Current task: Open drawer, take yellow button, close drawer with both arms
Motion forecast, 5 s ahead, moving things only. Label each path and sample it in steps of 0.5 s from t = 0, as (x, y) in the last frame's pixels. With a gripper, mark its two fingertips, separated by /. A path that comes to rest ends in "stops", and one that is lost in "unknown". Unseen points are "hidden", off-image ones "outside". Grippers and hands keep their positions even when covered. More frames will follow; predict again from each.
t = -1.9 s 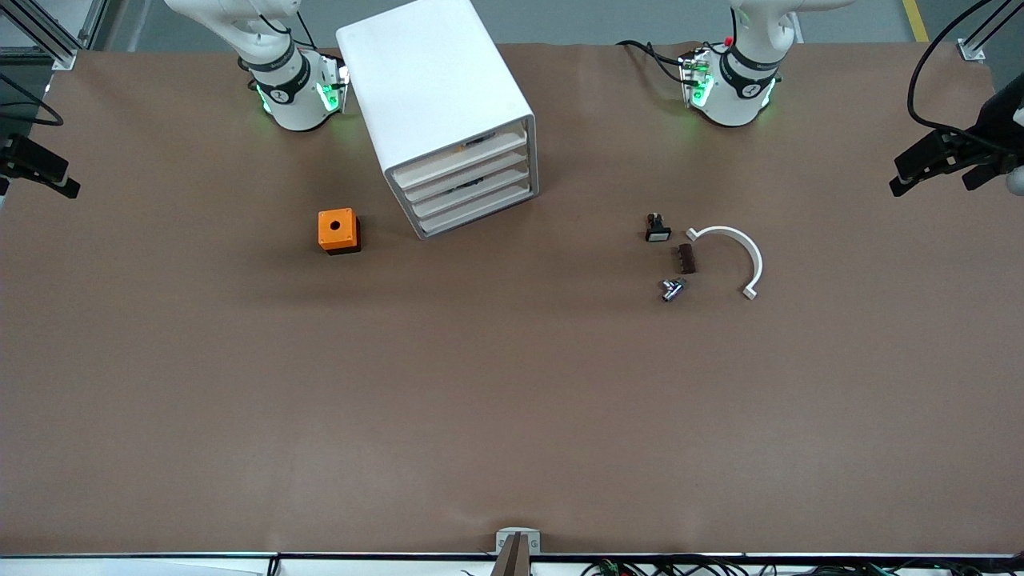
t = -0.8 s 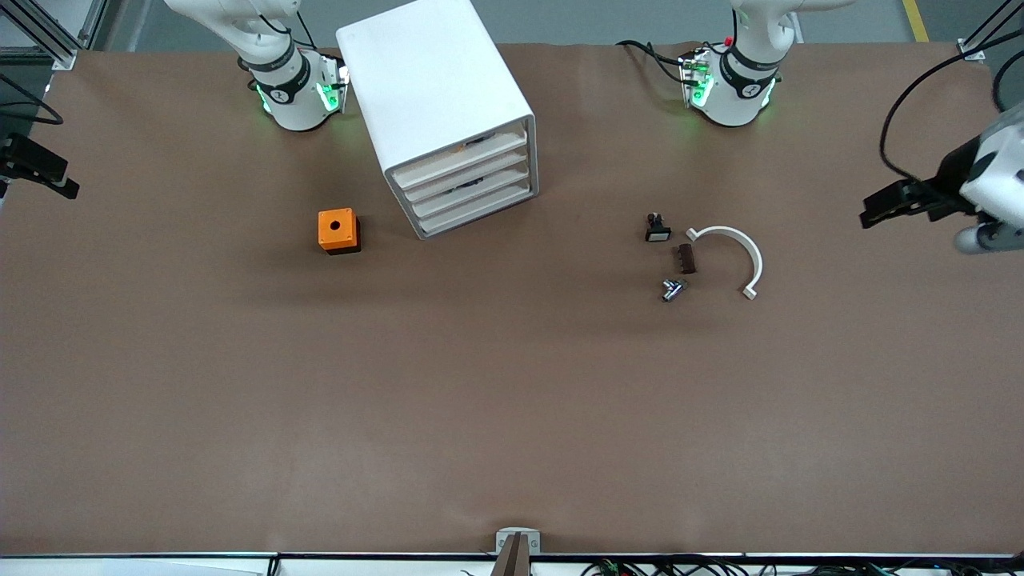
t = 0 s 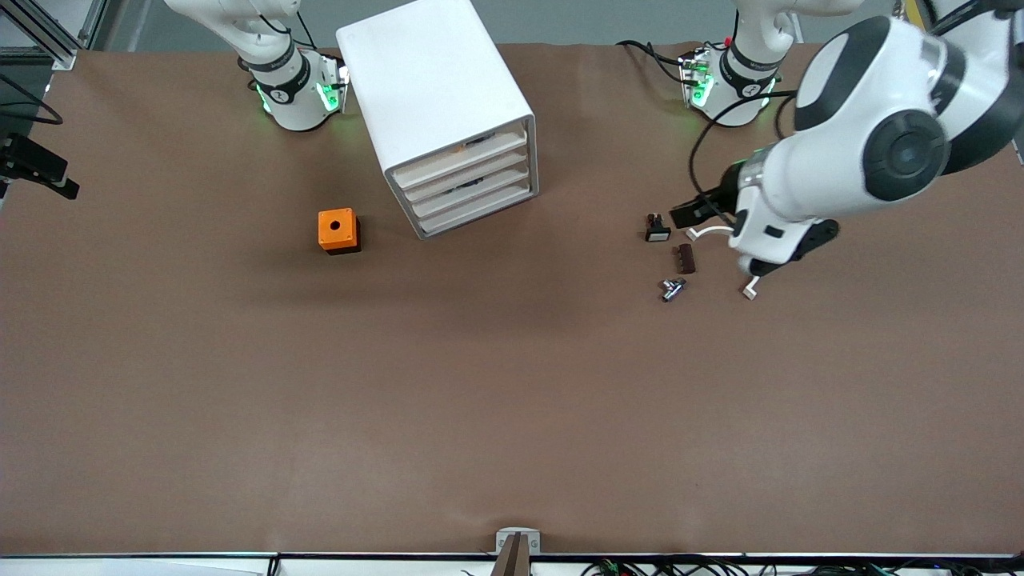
robot's left gripper: (675, 213)/(725, 186) (585, 225)/(610, 178) (544, 230)/(549, 187) (527, 188)/(527, 169) (520, 154)/(520, 142) (514, 147)/(515, 135) (514, 149)/(514, 136) (512, 151)/(511, 138) (504, 144)/(504, 133) (500, 136)/(500, 130) (500, 136)/(500, 133)
robot's right gripper: (6, 193)/(73, 193) (6, 193)/(73, 193) (6, 193)/(74, 193) (7, 193)/(74, 193) (5, 192)/(73, 192) (4, 197)/(70, 198) (63, 245)/(121, 246) (64, 258)/(122, 261) (99, 244)/(153, 261) (150, 232)/(200, 258) (166, 227)/(214, 255)

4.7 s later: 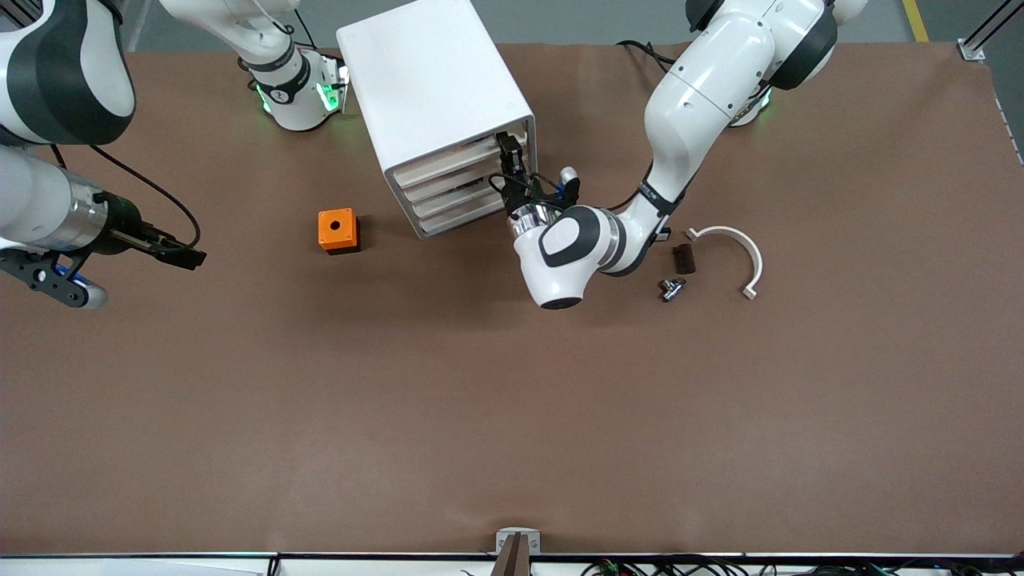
white drawer: (443, 115) (452, 136) (462, 156) (468, 173) (471, 184) stops
yellow button with black body: hidden hidden hidden (503, 191) (501, 207) (503, 212) (504, 213) (504, 213) (496, 217) (401, 270) (242, 328)
robot's left gripper: (500, 135)/(500, 132) (503, 140)/(503, 137) (522, 171)/(522, 168) (533, 192)/(534, 187) (529, 207)/(538, 184) (543, 235)/(563, 200) (543, 244)/(568, 206) (553, 270)/(585, 232) (556, 294)/(595, 263) (550, 309)/(594, 285) (529, 297)/(575, 278)
robot's right gripper: (151, 231)/(200, 258) (210, 218)/(255, 249) (350, 192)/(391, 226) (451, 167)/(486, 202) (489, 164)/(521, 199) (488, 173)/(519, 207) (492, 183)/(522, 216) (499, 192)/(521, 217) (508, 201)/(519, 213) (411, 247)/(427, 257) (240, 309)/(257, 314)

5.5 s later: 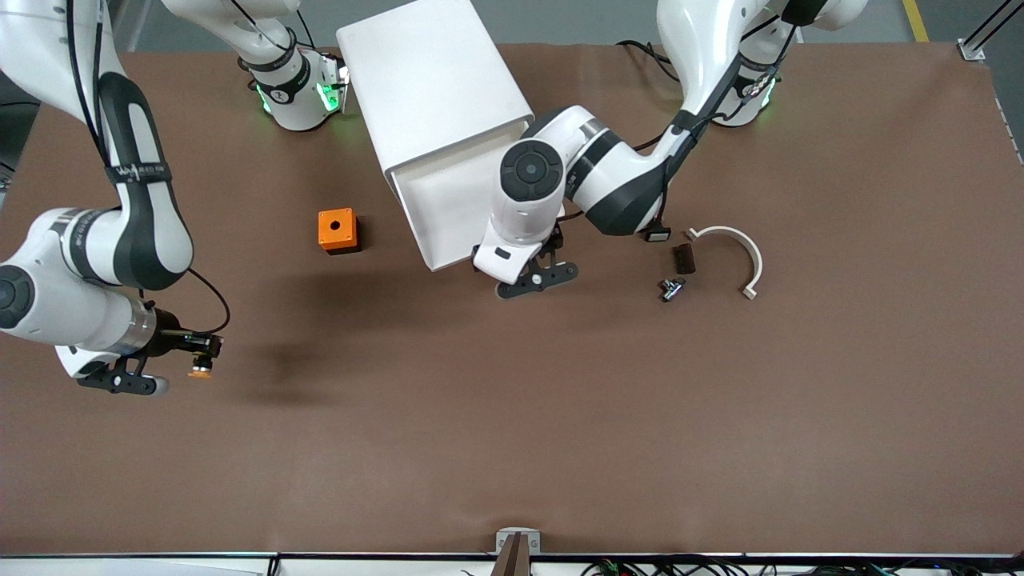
white drawer: (475, 190) (469, 179) (458, 149) (451, 132) (446, 120) stops
yellow button with black body: (202, 363) (224, 379) (254, 381) stops
robot's left gripper: (490, 267)/(536, 253) (473, 249)/(518, 234) (455, 221)/(497, 205) (445, 201)/(485, 182) (436, 189)/(475, 167) (439, 191)/(477, 170) (450, 203)/(490, 184) (489, 250)/(533, 229) (638, 255)/(693, 237) (768, 231)/(829, 222) (853, 211)/(916, 209)
robot's right gripper: (199, 347)/(215, 349) (220, 368)/(235, 369) (248, 369)/(263, 370) (241, 370)/(269, 372) (203, 336)/(248, 339) (116, 262)/(172, 266) (49, 249)/(111, 250) (32, 251)/(99, 249) (30, 223)/(97, 222) (20, 218)/(86, 216) (13, 205)/(80, 202)

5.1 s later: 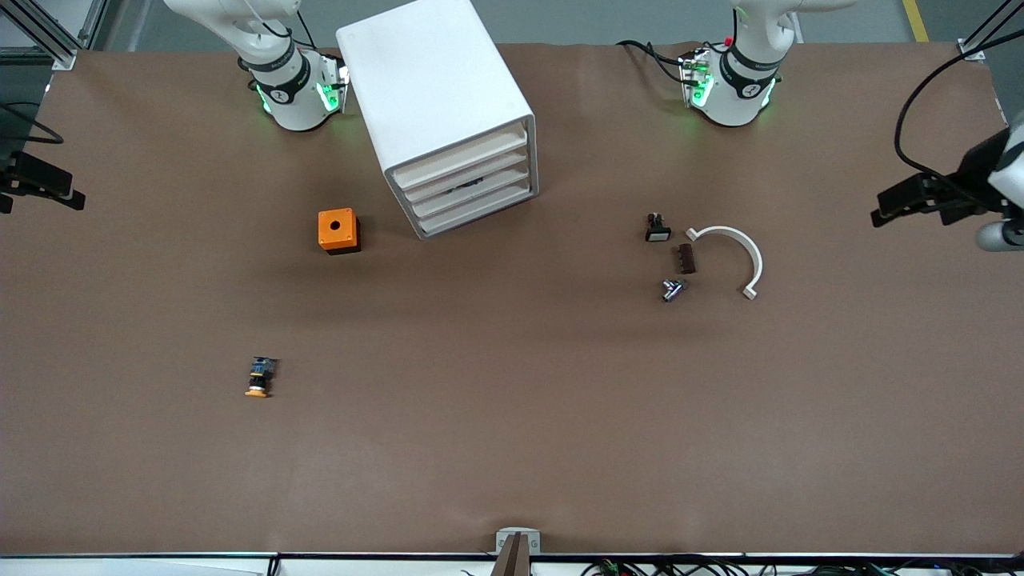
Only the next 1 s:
robot's left gripper: (874, 221)/(937, 219) (914, 240)/(980, 236) (908, 239)/(975, 236)
robot's right gripper: (12, 206)/(80, 203) (20, 182)/(87, 179) (17, 181)/(84, 180)

